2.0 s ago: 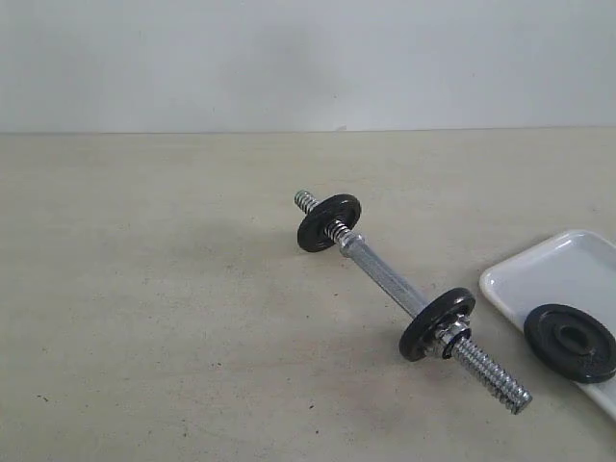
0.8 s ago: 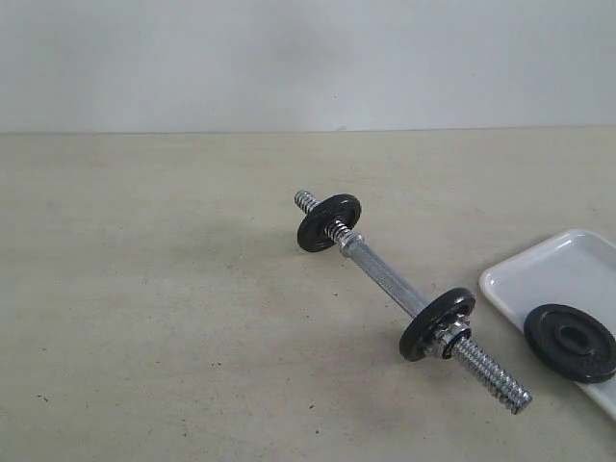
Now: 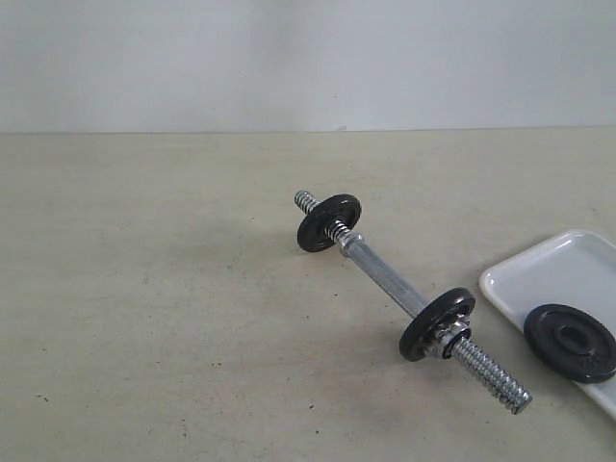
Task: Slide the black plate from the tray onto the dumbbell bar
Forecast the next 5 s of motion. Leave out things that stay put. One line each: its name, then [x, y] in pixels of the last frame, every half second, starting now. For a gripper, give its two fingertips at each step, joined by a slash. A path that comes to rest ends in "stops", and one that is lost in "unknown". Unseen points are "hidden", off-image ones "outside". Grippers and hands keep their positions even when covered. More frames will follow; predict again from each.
robot's left gripper: outside outside outside outside outside outside outside outside outside outside [30, 189]/[34, 190]
robot's right gripper: outside outside outside outside outside [599, 172]/[600, 171] [431, 194]/[446, 188] [347, 203]/[390, 182] [357, 206]/[398, 180] [369, 200]/[411, 174] [383, 194]/[405, 181]

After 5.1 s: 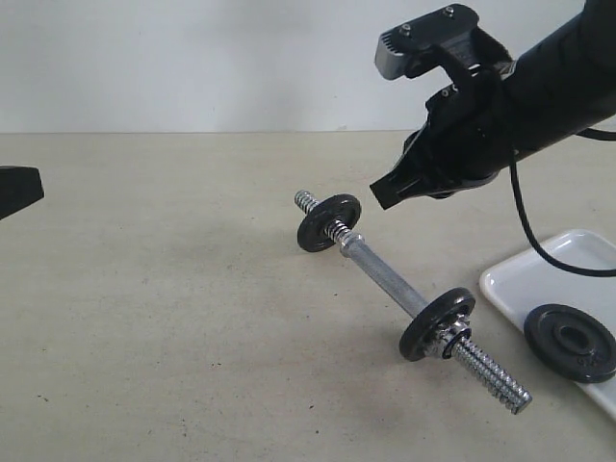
robot's left gripper: [31, 183]/[35, 184] [62, 168]/[65, 168] [106, 170]/[108, 169] [110, 161]/[112, 162] outside outside outside [41, 174]/[45, 175] [233, 235]/[237, 236] [339, 190]/[342, 192] [364, 209]/[368, 210]
robot's right gripper: [392, 189]/[396, 186] [423, 115]/[424, 115] [515, 30]/[516, 30] [513, 31]/[514, 30] [513, 36]/[514, 36] [513, 40]/[514, 40] [513, 40]/[514, 40] [511, 75]/[512, 75] [504, 111]/[504, 111] [505, 124]/[505, 123] [506, 131]/[507, 131]

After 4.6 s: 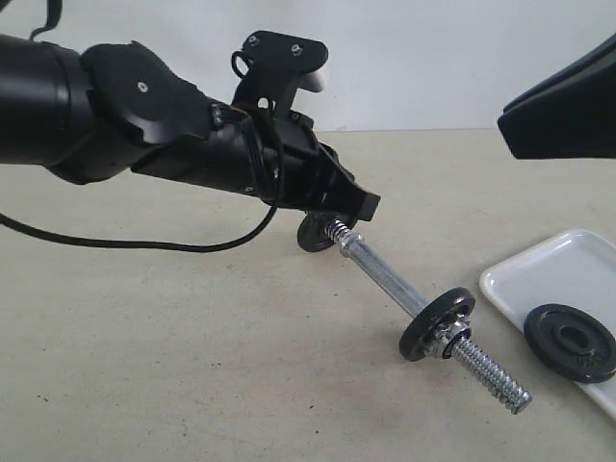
chrome dumbbell with black plates: [398, 290] [398, 290] [398, 290] [398, 290] [398, 290] [398, 290] [398, 290] [400, 289] [402, 286] [400, 278] [392, 267]
robot's left gripper: [348, 189]/[352, 190] [369, 207]/[372, 208] [371, 234]/[374, 235] [359, 255]/[360, 258] [404, 221]/[402, 228] [387, 209]/[363, 259] [387, 233]/[361, 280] [404, 253]/[379, 294] [395, 257]/[371, 294] [400, 253]/[390, 271] [377, 253]/[369, 271]

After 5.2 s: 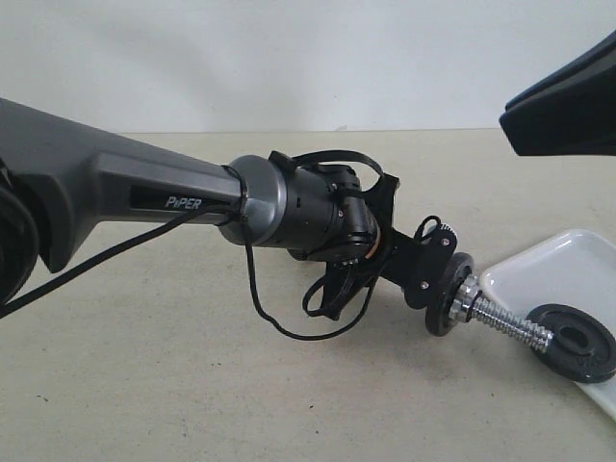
chrome dumbbell with black plates: [388, 267] [362, 273] [343, 284] [339, 288] [339, 290] [339, 290] [343, 282] [341, 285] [351, 263] [356, 257] [351, 263]
robot's left gripper: [373, 253]/[365, 271] [347, 254]/[337, 271] [322, 265]/[313, 285] [317, 272]/[309, 292] [317, 276]/[309, 295] [316, 276]/[308, 299] [319, 264]/[308, 301] [316, 260]/[306, 297] [301, 220]/[303, 261] [365, 194]/[416, 191] [331, 220]/[365, 191]
robot's right gripper: [508, 127]/[508, 127] [505, 112]/[506, 111] [505, 112]/[506, 111] [507, 122]/[507, 121] [507, 122]/[507, 121] [509, 132]/[509, 131] [510, 132]/[511, 131] [514, 134]/[514, 133] [515, 135]/[516, 135] [520, 148]/[520, 148] [565, 200]/[566, 200]

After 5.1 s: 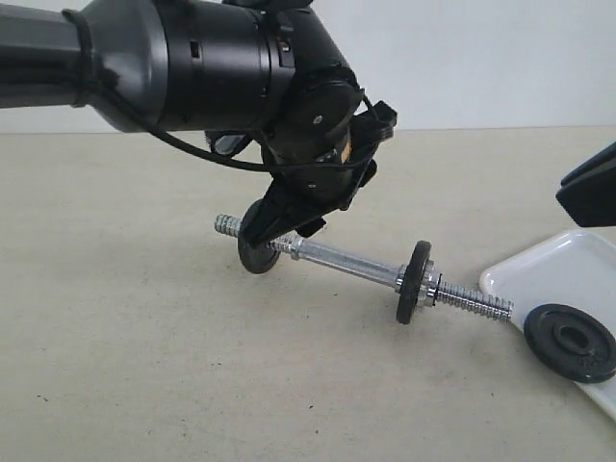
chrome dumbbell with black plates: [350, 265] [344, 278] [335, 294] [330, 303] [328, 310] [327, 317] [286, 307] [243, 295] [246, 295] [250, 295] [239, 297]
robot's left gripper: [318, 225]/[349, 195] [352, 288]/[377, 254] [327, 304]/[351, 270] [314, 318]/[337, 283] [312, 323]/[334, 294] [301, 306]/[320, 293] [261, 291]/[282, 298] [251, 289]/[262, 308] [255, 288]/[266, 307] [262, 286]/[272, 305] [243, 289]/[253, 309]
robot's right gripper: [568, 200]/[568, 199] [568, 197]/[569, 197] [568, 197]/[569, 197] [569, 200]/[570, 199] [569, 200]/[570, 199] [569, 200]/[570, 199] [569, 200]/[570, 199] [561, 177]/[561, 176] [559, 152]/[560, 152] [565, 152]/[566, 151] [568, 159]/[568, 158]

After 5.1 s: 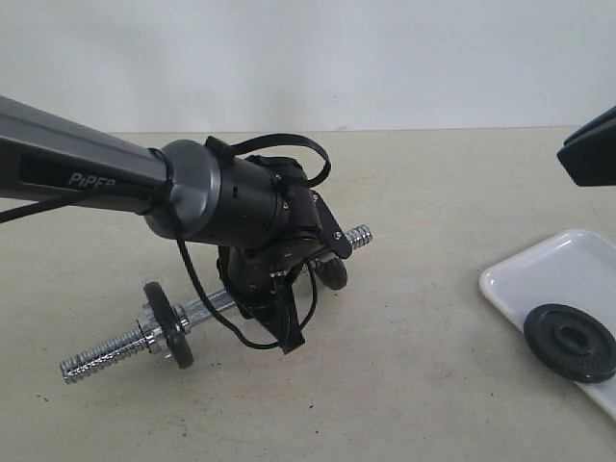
chrome dumbbell with black plates: [236, 297] [233, 295] [245, 319] [254, 327] stops
robot's left gripper: [242, 289]/[253, 309] [211, 289]/[226, 319] [246, 311]/[263, 341] [251, 327]/[264, 354] [251, 327]/[263, 348] [255, 327]/[266, 347] [256, 326]/[267, 347] [261, 326]/[273, 347] stops
robot's right gripper: [568, 160]/[568, 159] [568, 160]/[568, 159] [570, 157]/[570, 156] [574, 168]/[574, 167] [532, 188]/[532, 188] [456, 221]/[456, 220] [395, 258]/[396, 258] [370, 273]/[370, 273] [345, 277]/[345, 277] [344, 277]/[344, 277] [357, 283]/[357, 282]

